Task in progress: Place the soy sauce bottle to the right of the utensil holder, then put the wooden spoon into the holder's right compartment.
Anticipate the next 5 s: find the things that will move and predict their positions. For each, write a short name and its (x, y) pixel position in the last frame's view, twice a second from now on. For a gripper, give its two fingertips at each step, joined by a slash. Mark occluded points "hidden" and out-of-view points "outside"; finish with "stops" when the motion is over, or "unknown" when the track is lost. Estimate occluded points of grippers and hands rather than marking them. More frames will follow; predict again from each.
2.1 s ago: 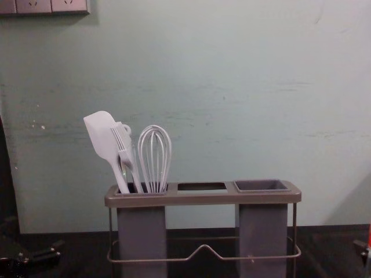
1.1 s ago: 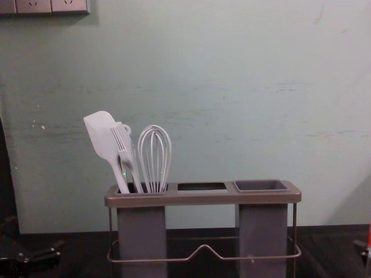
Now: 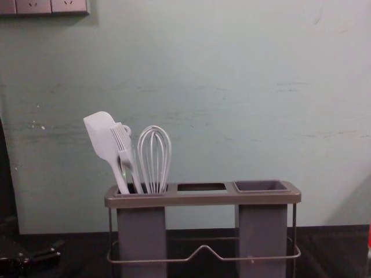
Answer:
soy sauce bottle with red cap: (370, 253) (370, 253) (370, 253) (370, 253) (370, 253) (370, 253) hidden hidden (365, 247) (351, 232) (339, 231)
right gripper: outside outside outside (355, 240)/(370, 231) (340, 242)/(370, 226) (340, 242)/(370, 220) (354, 233)/(370, 220) (361, 216)/(370, 209) (355, 188)/(366, 181) (330, 182)/(347, 174) (318, 181)/(336, 173)

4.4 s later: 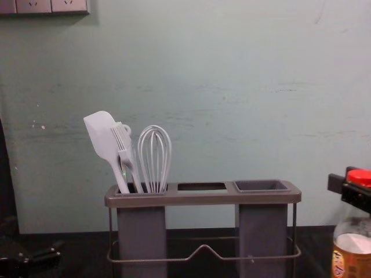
soy sauce bottle with red cap: (354, 232) (341, 231) (328, 230) (324, 231) (325, 233) (323, 233) (322, 233) stops
right gripper: (332, 182)/(350, 174) (321, 181)/(338, 173) (309, 180)/(326, 173) (305, 181)/(323, 174) (309, 179)/(330, 172) (317, 167)/(351, 159) (310, 199)/(342, 193) (303, 231)/(333, 227) (300, 252)/(329, 249) (301, 257)/(332, 255) outside

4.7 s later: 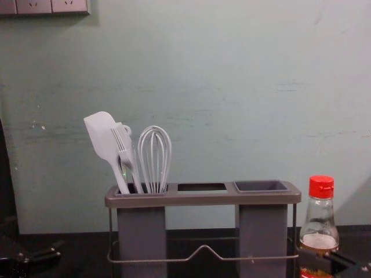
right gripper: (301, 258)/(333, 257) outside outside outside outside outside outside outside outside outside (259, 220)/(310, 199)

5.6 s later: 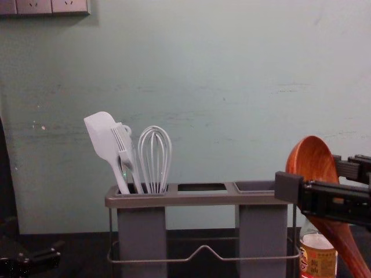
wooden spoon: (326, 209) (325, 208) (322, 203) (317, 174) (303, 137) (285, 105) (265, 94) (261, 81) (260, 88) (256, 117) (253, 147)
right gripper: (282, 186)/(332, 166) (280, 186)/(331, 165) (276, 176)/(326, 156) (262, 126)/(310, 110) (252, 83)/(299, 69) (239, 51)/(287, 40) (223, 43)/(270, 31) (225, 32)/(273, 18) (229, 41)/(277, 26) (225, 71)/(273, 55) (222, 101)/(268, 85)

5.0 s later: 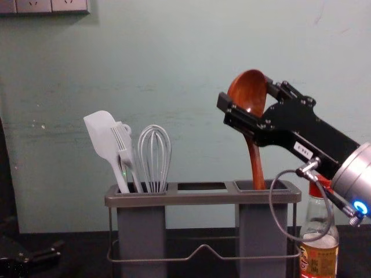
wooden spoon: (253, 147) (254, 174) (254, 187) (253, 191) (251, 192) stops
right gripper: (222, 101)/(268, 85) (222, 130)/(266, 111) (228, 140)/(272, 118) (256, 125)/(301, 103) (296, 100)/(343, 80) (327, 108)/(368, 91) (345, 163)/(369, 152) (363, 219)/(370, 214) (356, 218)/(370, 213) (350, 215)/(370, 209) (351, 215)/(370, 209)

